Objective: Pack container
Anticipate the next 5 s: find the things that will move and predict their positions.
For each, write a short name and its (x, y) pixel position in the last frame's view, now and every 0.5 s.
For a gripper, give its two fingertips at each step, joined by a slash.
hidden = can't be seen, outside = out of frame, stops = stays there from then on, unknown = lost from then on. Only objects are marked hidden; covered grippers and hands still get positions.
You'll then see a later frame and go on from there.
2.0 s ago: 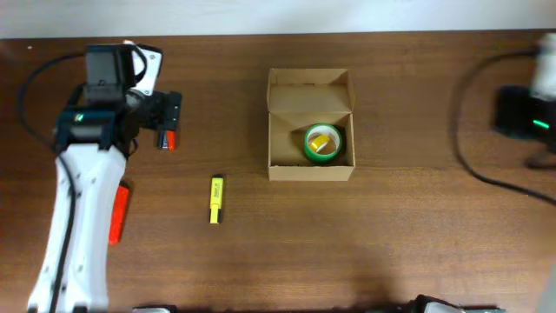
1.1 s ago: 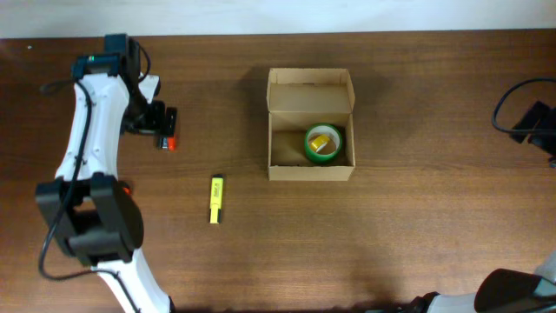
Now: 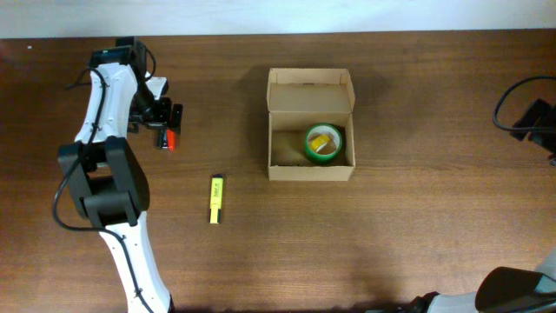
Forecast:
red and black stapler: (167, 130) (167, 130) (167, 130) (166, 129) (174, 126) (216, 120) (258, 114) (301, 117) (308, 142) (303, 161) (305, 164)
robot's left gripper: (141, 132)/(179, 132) (146, 142)/(182, 141) (151, 141)/(181, 141) (166, 139)/(172, 139) (174, 135)/(180, 135) (163, 102)/(169, 104) (232, 76)/(238, 81) (293, 118)/(295, 124) (301, 140)/(302, 147) (295, 164)/(297, 170) (297, 152)/(303, 171)

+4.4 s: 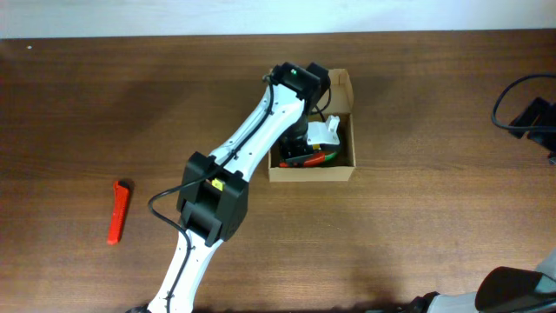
yellow highlighter: (216, 198) (216, 198) (216, 198) (216, 198) (216, 198) (216, 198) (216, 198) (216, 198) (216, 198) (216, 198) (223, 177)
robot's left gripper: (296, 162)/(297, 167) (296, 154)/(302, 172) (298, 119)/(309, 139) (171, 69)/(199, 83) (144, 153)/(182, 154) (191, 183)/(217, 184) (204, 185)/(232, 188) (202, 201)/(230, 203) (210, 200)/(224, 201) (210, 202)/(224, 203) (214, 199)/(219, 199)

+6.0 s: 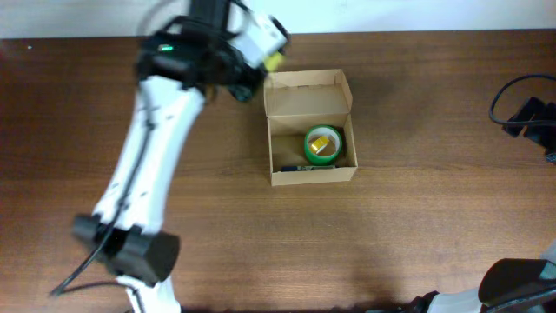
yellow highlighter: (259, 75) (300, 131) (314, 153) (309, 152) (308, 153) (302, 157) (299, 157) (295, 156) stops
robot's left gripper: (263, 74)/(267, 79) (318, 146)/(319, 151) (309, 147)/(310, 152) (308, 152)/(309, 156) (309, 152)/(310, 157) (305, 140)/(309, 157) (282, 81)/(292, 103) (152, 88)/(164, 92) (115, 168)/(138, 169) (103, 204)/(125, 205) (113, 210)/(130, 210)

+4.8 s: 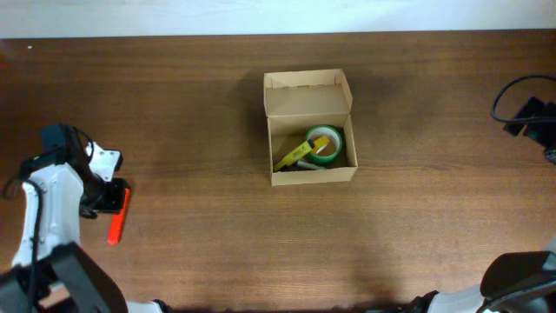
red utility knife: (118, 212) (118, 212) (118, 212) (117, 210) (124, 181) (144, 111) (203, 93) (287, 111) (306, 133) (309, 140) (308, 147)
robot's left gripper: (107, 208)/(124, 208) (113, 211)/(136, 211) (114, 210)/(135, 211) (122, 207)/(125, 208) (122, 176)/(126, 176) (128, 102)/(133, 104) (223, 57)/(227, 61) (312, 101)/(313, 106) (310, 135)/(310, 139) (315, 136)/(316, 141) (319, 147)/(319, 151)

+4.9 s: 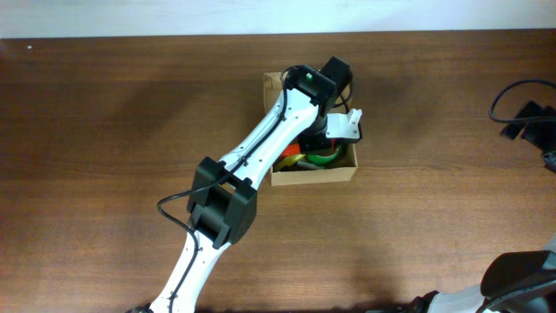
red utility knife: (308, 147) (308, 149) (316, 165) stops
robot's left gripper: (317, 146)/(318, 150) (319, 148)/(320, 152) (323, 146)/(326, 164) (308, 105)/(315, 124) (227, 12)/(244, 20) (200, 21)/(209, 20) (230, 63)/(233, 61) (230, 78)/(231, 76) (234, 92)/(235, 90) (232, 91)/(233, 90) (247, 99)/(248, 97)
robot's right gripper: (504, 133)/(546, 163) (503, 133)/(546, 163) (503, 133)/(546, 163) (504, 133)/(546, 162) (519, 112)/(523, 115) (455, 77)/(455, 77) (405, 97)/(405, 97) (383, 117)/(383, 117) (372, 122)/(372, 122) (371, 109)/(371, 109) (363, 109)/(363, 109)

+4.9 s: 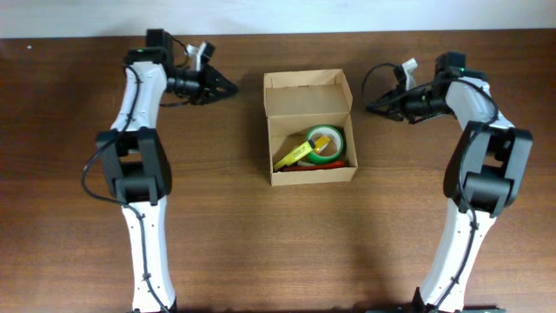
cardboard box with hinged lid: (310, 128) (310, 128) (310, 128) (310, 123) (309, 116) (310, 120) (311, 124) (312, 128) (313, 133) (313, 138) (314, 145)
robot's left gripper: (240, 93)/(241, 91) (260, 106)/(260, 105) (268, 106)/(268, 106) (278, 94)/(278, 94) (281, 74)/(281, 74) (290, 79)/(290, 79) (286, 79)/(286, 79) (278, 87)/(278, 87) (273, 84)/(273, 84) (271, 93)/(271, 93) (279, 107)/(279, 107)
robot's right gripper: (366, 108)/(366, 108) (358, 109)/(358, 109) (346, 110)/(346, 110) (345, 106)/(345, 106) (349, 77)/(349, 77) (351, 72)/(351, 72) (347, 67)/(347, 67) (351, 70)/(351, 70) (348, 67)/(348, 67) (352, 83)/(352, 83) (352, 93)/(352, 93)

